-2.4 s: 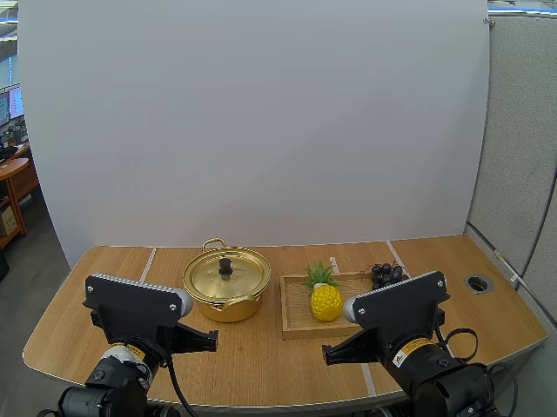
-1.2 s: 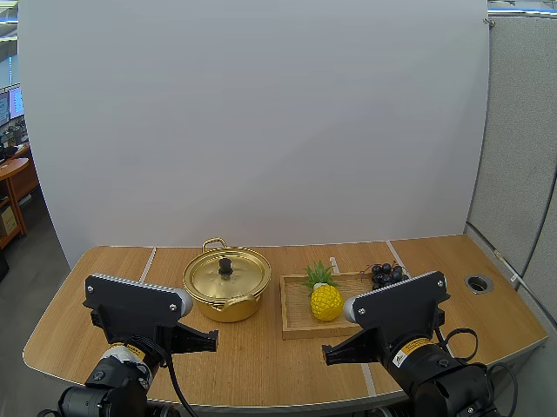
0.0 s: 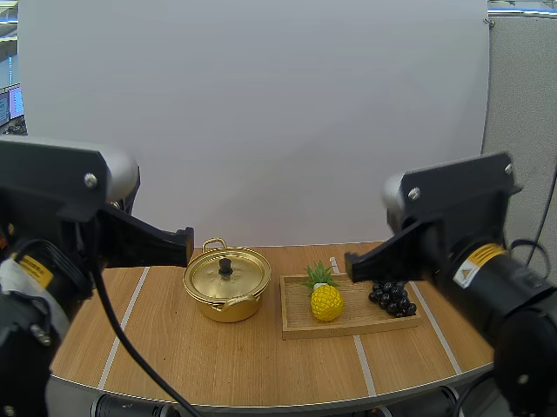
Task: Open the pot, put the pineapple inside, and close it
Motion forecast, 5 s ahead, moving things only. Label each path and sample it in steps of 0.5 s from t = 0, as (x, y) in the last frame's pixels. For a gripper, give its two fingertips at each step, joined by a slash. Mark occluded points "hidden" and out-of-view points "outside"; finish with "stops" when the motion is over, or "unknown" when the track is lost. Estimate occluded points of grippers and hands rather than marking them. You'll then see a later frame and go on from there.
robot's left gripper: (135, 177)/(135, 177) (137, 199)/(137, 199) (173, 210)/(173, 210) (190, 213)/(202, 215) (180, 222)/(225, 237) (203, 233)/(239, 248) (211, 230)/(242, 240) (213, 250)/(242, 258) (223, 255)/(250, 266) (216, 256)/(243, 269) (224, 260)/(235, 264)
robot's right gripper: (392, 218)/(392, 218) (413, 232)/(413, 232) (391, 256)/(391, 256) (378, 260)/(384, 258) (353, 262)/(404, 250) (353, 260)/(404, 248) (353, 260)/(404, 248) (353, 260)/(404, 248) (352, 255)/(403, 243) stops

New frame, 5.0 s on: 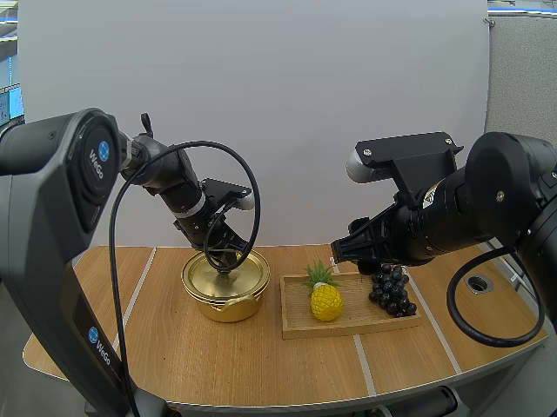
gold pot lid with black knob: (225, 273) (205, 183) (185, 93) (164, 3) hidden hidden hidden hidden hidden hidden hidden
yellow toy pineapple: (325, 295) (325, 295) (325, 295) (325, 295) (325, 295) (325, 295) (325, 295) (325, 295) (325, 295) (326, 294) (320, 274)
robot's left gripper: (224, 260)/(235, 264) (224, 247)/(235, 251) (194, 113)/(207, 120) outside outside stops
robot's right gripper: (352, 255)/(403, 243) (352, 255)/(403, 243) (352, 254)/(403, 242) (344, 250)/(395, 240) (322, 248)/(370, 243) (312, 269)/(353, 265) (311, 283)/(350, 280) (310, 294)/(347, 290) (310, 308)/(346, 304) (310, 315)/(346, 311) (313, 309)/(344, 305)

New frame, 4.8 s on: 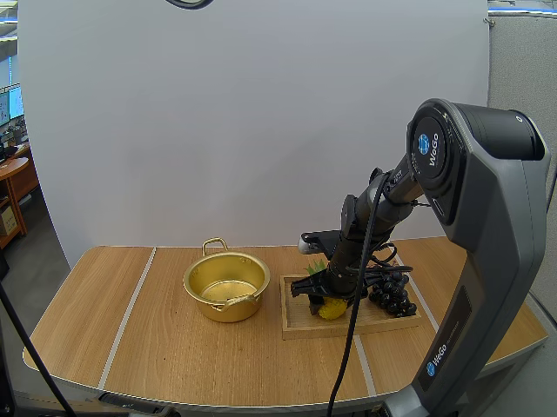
yellow toy pineapple: (327, 294) (308, 245) (254, 227) (225, 252) (227, 272) (229, 283) (231, 286) stops
robot's right gripper: (313, 313)/(344, 309) (299, 274)/(330, 267) (261, 241)/(293, 231) (216, 274)/(245, 261) (220, 291)/(247, 278) (223, 303)/(249, 288) (221, 304)/(250, 288) (216, 274)/(248, 258) (224, 231)/(262, 214) (258, 224)/(303, 203) (303, 271)/(349, 247)

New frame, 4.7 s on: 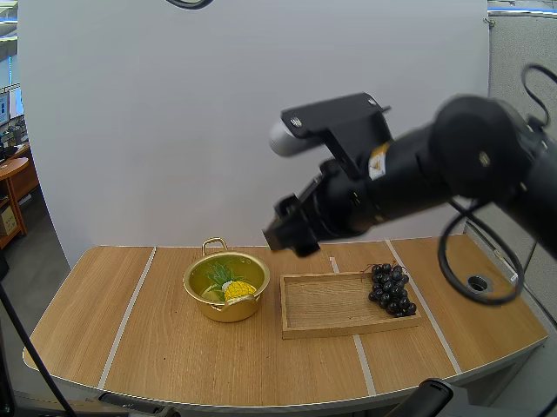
gold pot lid with black knob: hidden hidden hidden hidden hidden (182, 54) (207, 134) (216, 184) (225, 234) (226, 256) (225, 271)
robot's left gripper: outside outside outside outside outside outside (203, 111)/(217, 118) (219, 185)/(231, 192) (228, 223)/(238, 229) (226, 243)/(235, 250) (226, 252)/(236, 258)
robot's right gripper: (279, 241)/(324, 217) (321, 281)/(349, 267) (341, 280)/(341, 280) (344, 280)/(344, 280) stops

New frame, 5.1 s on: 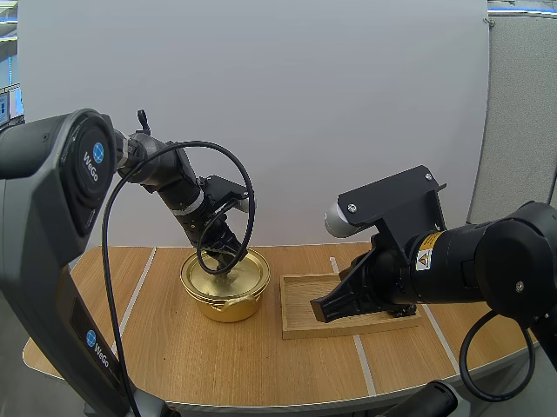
robot's left gripper: (227, 256)/(236, 262) (228, 261)/(237, 267) (221, 252)/(244, 267) (212, 201)/(239, 222) (200, 170)/(234, 198) (150, 134)/(212, 173) (118, 141)/(173, 173) (156, 229)/(157, 230) (163, 234)/(163, 234) (161, 218)/(161, 218) (150, 215)/(150, 215)
robot's right gripper: (347, 279)/(347, 279) (348, 279)/(348, 279) (348, 279)/(348, 279) (348, 279)/(348, 279) (348, 279)/(348, 279) (352, 276)/(352, 276) (352, 281)/(352, 281) (362, 279)/(362, 279) (368, 277)/(368, 277) (371, 250)/(371, 250) (370, 235)/(370, 235)

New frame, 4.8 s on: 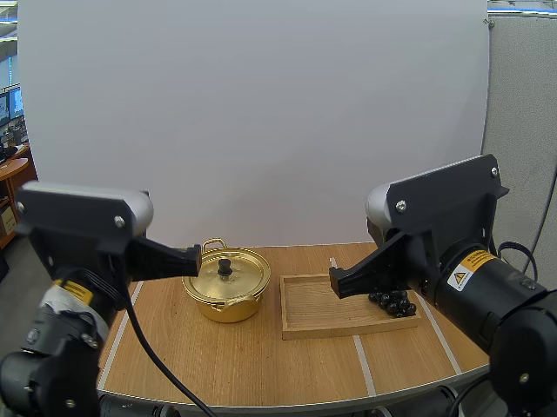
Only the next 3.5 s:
robot's left gripper: (146, 198)/(146, 198) (164, 251)/(164, 251) (173, 287)/(173, 287) (180, 304)/(180, 304) stops
robot's right gripper: (373, 226)/(373, 226) (365, 265)/(365, 265) (363, 299)/(363, 299) (359, 317)/(359, 317) stops

